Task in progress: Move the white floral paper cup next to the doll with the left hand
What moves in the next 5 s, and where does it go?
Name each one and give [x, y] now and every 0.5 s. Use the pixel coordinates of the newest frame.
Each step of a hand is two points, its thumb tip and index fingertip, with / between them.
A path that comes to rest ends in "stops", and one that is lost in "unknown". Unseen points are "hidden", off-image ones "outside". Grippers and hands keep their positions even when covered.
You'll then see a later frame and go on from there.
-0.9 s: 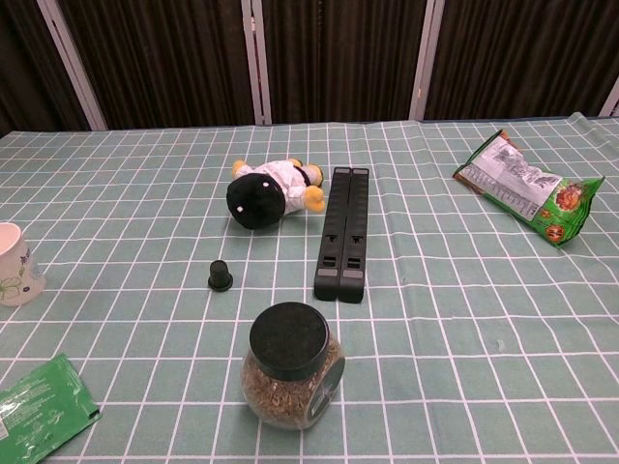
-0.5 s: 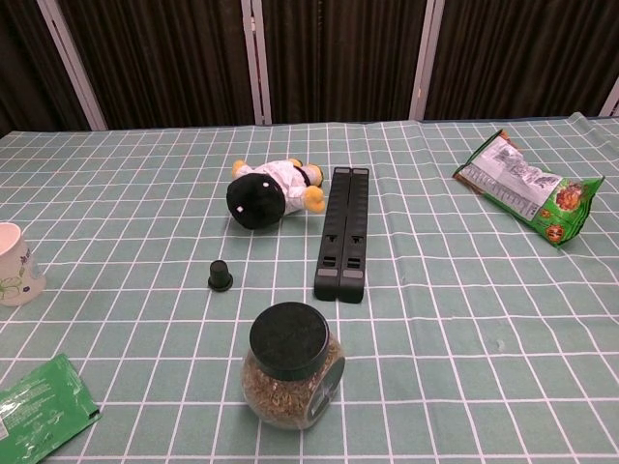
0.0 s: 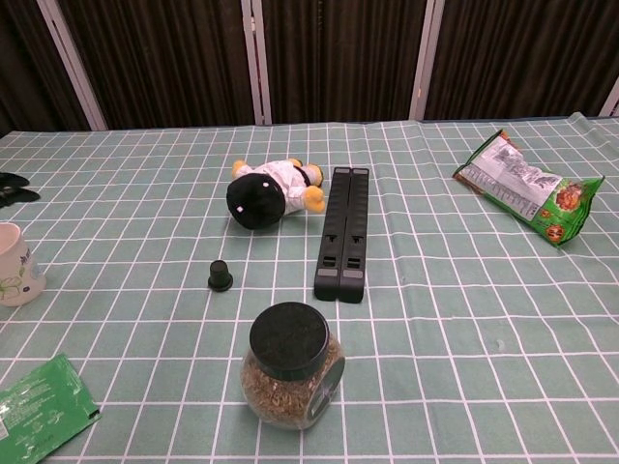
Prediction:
white floral paper cup: [13, 266] [13, 266] [13, 256] [47, 250] [98, 246] [114, 233] [117, 232] [111, 240] [115, 225] [152, 188] [193, 221]
five-fingered robot hand: [0, 266]/[40, 197] [0, 290]/[80, 218] [0, 268]/[30, 228] [39, 255]/[43, 228] [90, 254]/[99, 191] [84, 261]/[131, 166] [94, 261]/[166, 182] [99, 269]/[161, 214] [114, 247]/[138, 206] [164, 196]/[160, 148] [199, 226]/[190, 180]

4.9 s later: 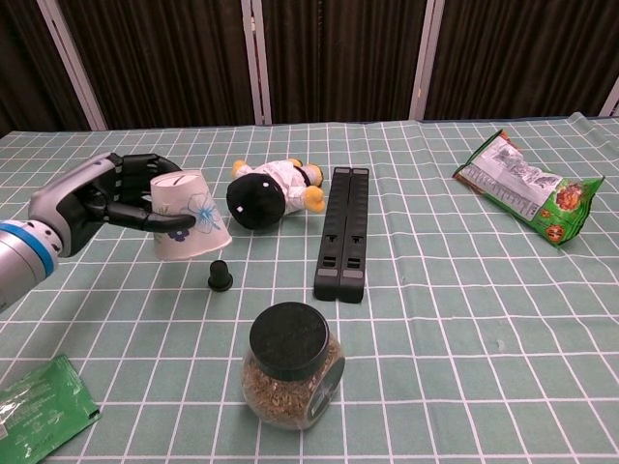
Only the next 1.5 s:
white floral paper cup: [189, 217] [210, 241] [218, 256] [218, 259]
five-fingered robot hand: [195, 221]/[185, 176] [213, 245]/[209, 195] [182, 223]/[172, 143] outside

